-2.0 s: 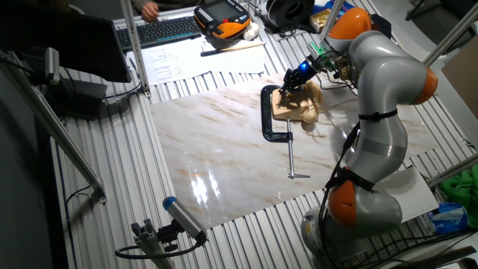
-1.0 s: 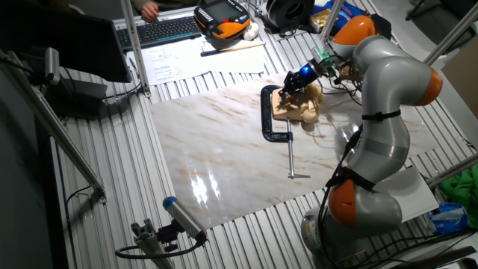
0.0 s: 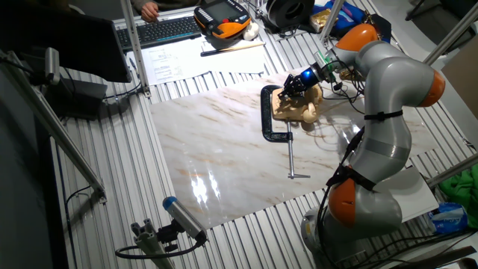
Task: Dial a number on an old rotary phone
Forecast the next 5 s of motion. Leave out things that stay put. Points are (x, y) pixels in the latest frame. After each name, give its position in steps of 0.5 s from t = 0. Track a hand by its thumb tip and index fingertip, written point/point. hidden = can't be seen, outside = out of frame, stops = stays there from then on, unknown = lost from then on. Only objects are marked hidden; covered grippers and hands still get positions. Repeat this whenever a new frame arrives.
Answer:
hand: (158, 10)/(157, 16) (158, 10)/(157, 16) (158, 10)/(157, 16) (158, 10)/(157, 16) (158, 10)/(157, 16) (158, 10)/(157, 16) (158, 10)/(157, 16) (159, 10)/(159, 16) (164, 10)/(163, 16) (169, 10)/(168, 16) (172, 10)/(171, 16)

